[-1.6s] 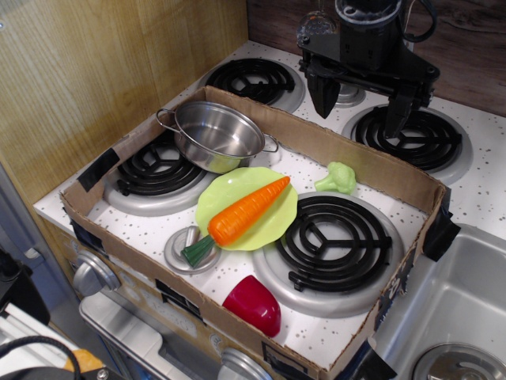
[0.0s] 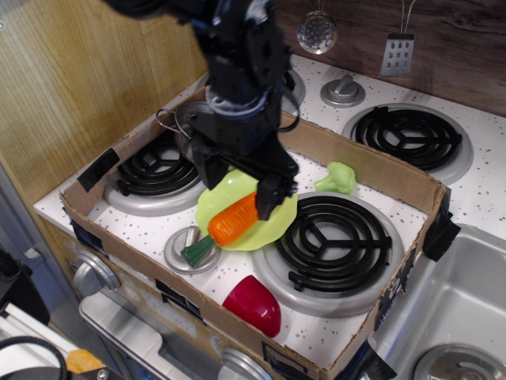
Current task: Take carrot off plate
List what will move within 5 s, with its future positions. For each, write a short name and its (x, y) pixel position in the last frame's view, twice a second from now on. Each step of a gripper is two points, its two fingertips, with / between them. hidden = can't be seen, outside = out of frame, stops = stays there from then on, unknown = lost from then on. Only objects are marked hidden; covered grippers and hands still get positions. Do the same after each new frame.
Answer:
orange toy carrot with green stem: (239, 218) (236, 216) (234, 214) (231, 212) (224, 199) (213, 181) (177, 177) (148, 186) (140, 208) (140, 229) (137, 237)
black robot gripper: (211, 188)/(263, 219) (208, 200)/(254, 227) (205, 211)/(244, 234) (201, 223)/(234, 242) (197, 213)/(229, 228) (186, 198)/(223, 208) (152, 198)/(194, 199) (131, 210)/(173, 196) (122, 228)/(166, 208) (112, 221)/(167, 203) (111, 189)/(174, 174)

